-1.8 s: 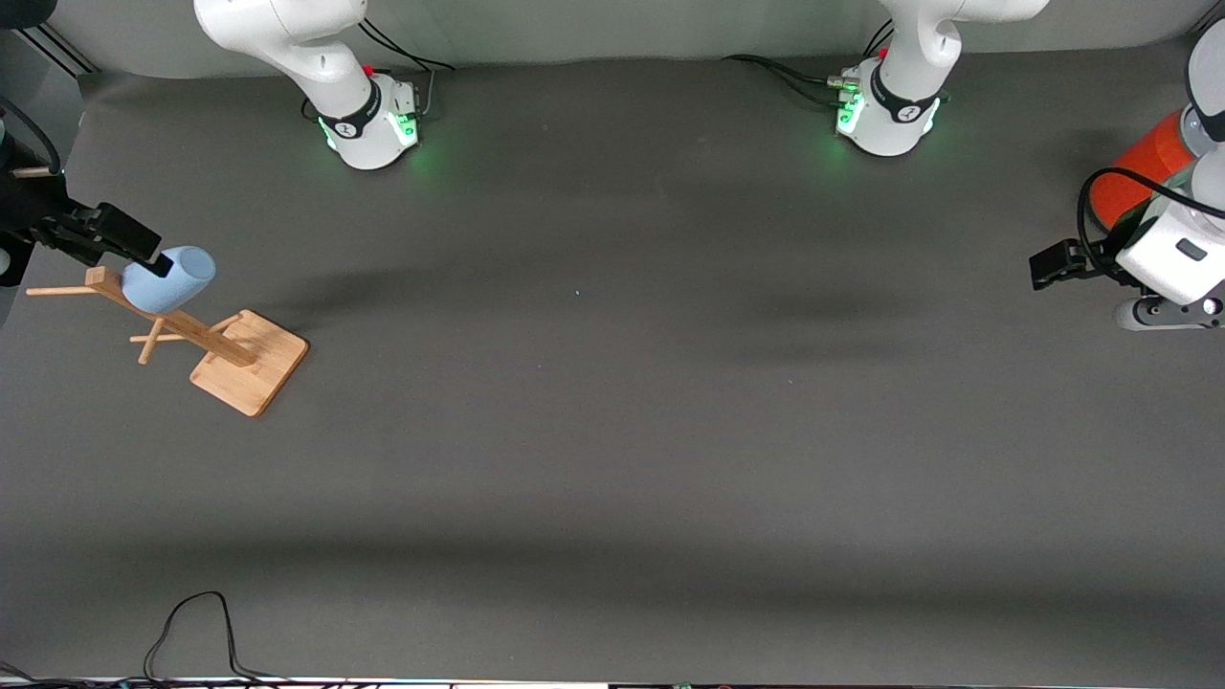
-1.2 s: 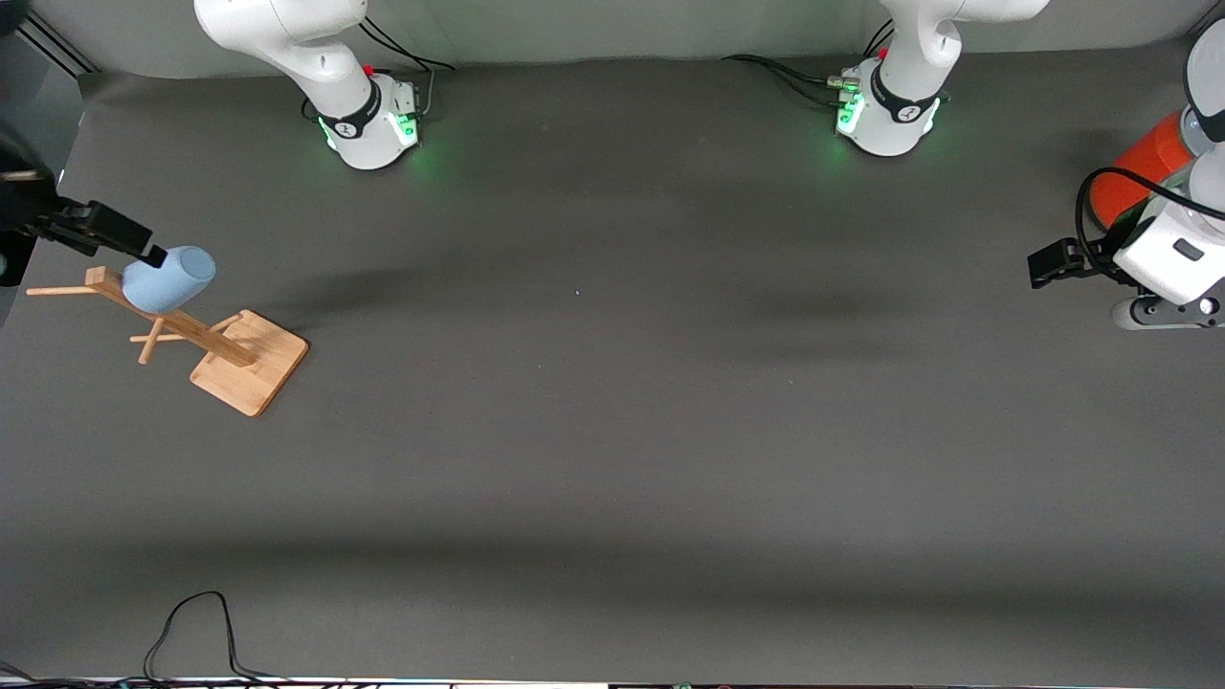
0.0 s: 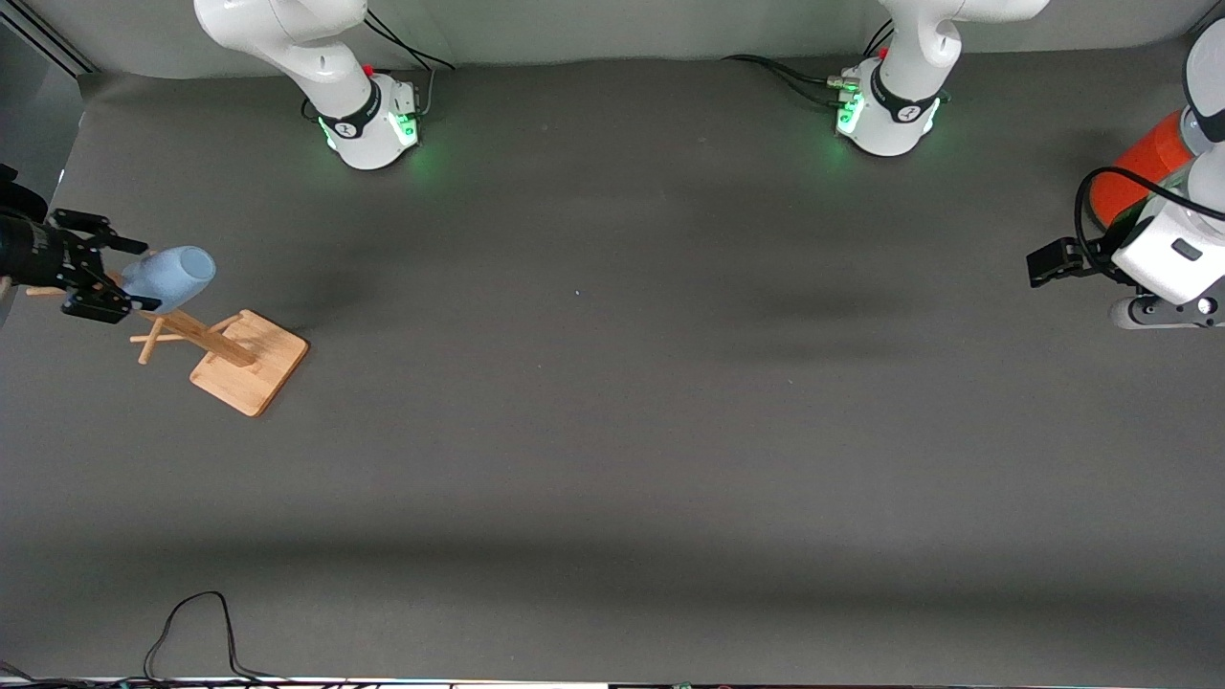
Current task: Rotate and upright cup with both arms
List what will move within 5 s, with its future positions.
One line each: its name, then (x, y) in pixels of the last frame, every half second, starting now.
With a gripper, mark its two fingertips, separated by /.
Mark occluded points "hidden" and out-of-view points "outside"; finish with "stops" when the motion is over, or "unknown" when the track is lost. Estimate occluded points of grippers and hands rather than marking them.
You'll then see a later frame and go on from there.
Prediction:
light blue cup: (168, 279) (193, 271) (218, 262) (255, 257) (408, 290) (561, 323) (631, 336) (644, 334) (655, 333) stops
robot's left gripper: (1036, 280)/(1114, 276) (1036, 280)/(1114, 276) (1035, 280)/(1114, 276) (1036, 279)/(1114, 276) (1036, 279)/(1114, 275) (1035, 280)/(1114, 276) (1036, 280)/(1114, 276) (1036, 280)/(1114, 276) (1022, 272)/(1102, 271) (853, 276)/(926, 281) (693, 340)/(753, 333)
robot's right gripper: (146, 251)/(159, 303) (175, 256)/(185, 299) (173, 247)/(184, 290) (252, 241)/(266, 289) (464, 269)/(482, 314) (590, 310)/(604, 350) (634, 306)/(639, 345) (631, 312)/(642, 358) (527, 323)/(566, 361) (362, 338)/(421, 360) (175, 307)/(245, 309)

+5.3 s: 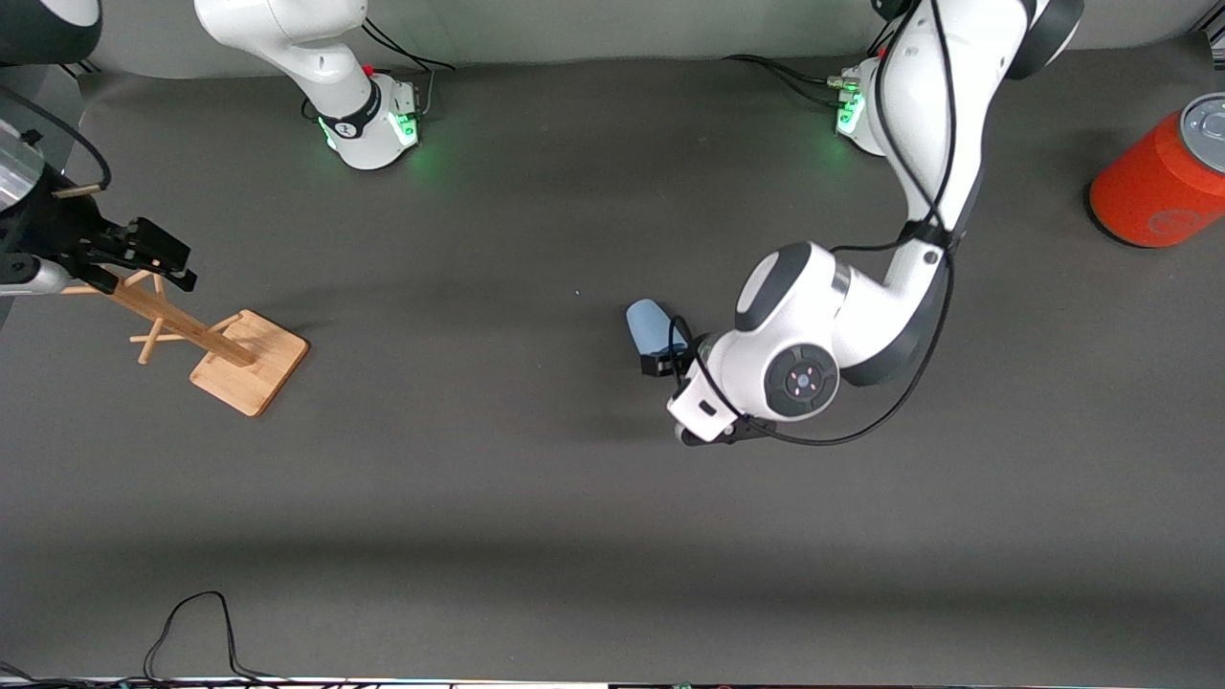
light blue cup: (655, 333) (655, 333) (655, 333) (655, 333) (655, 333) (658, 338) hidden (685, 352) (636, 338) (623, 335) (618, 335)
robot's left gripper: (654, 359)/(711, 353) (648, 379)/(698, 374) (656, 360)/(692, 395) (659, 341)/(684, 376) (651, 327)/(665, 345) (649, 323)/(652, 327) (663, 331)/(667, 334) (654, 345)/(660, 348) (607, 334)/(612, 335) (597, 332)/(601, 334) (585, 327)/(612, 336)

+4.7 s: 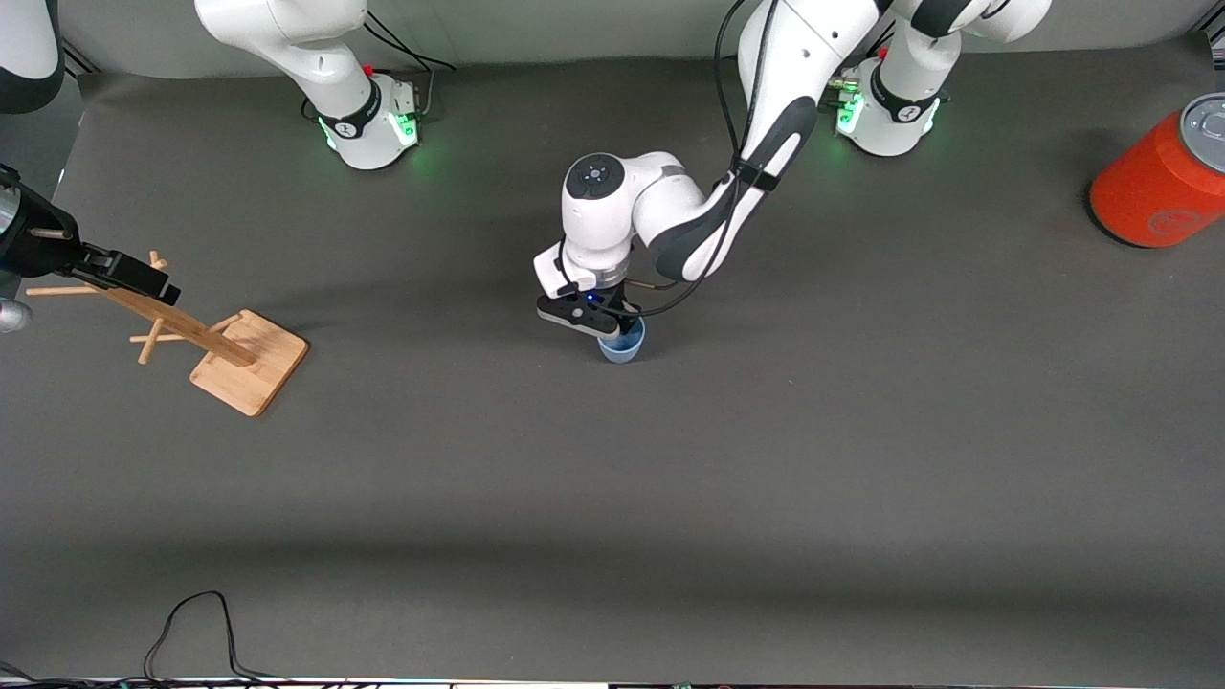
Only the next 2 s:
robot's left gripper: (596, 330)/(601, 332) (582, 323)/(624, 335) (627, 318)/(689, 328) (758, 328)/(830, 328) (911, 332)/(990, 336)
robot's right gripper: (113, 283)/(174, 298) (113, 283)/(173, 298) (113, 283)/(173, 298) (112, 283)/(172, 298) (140, 284)/(199, 303)

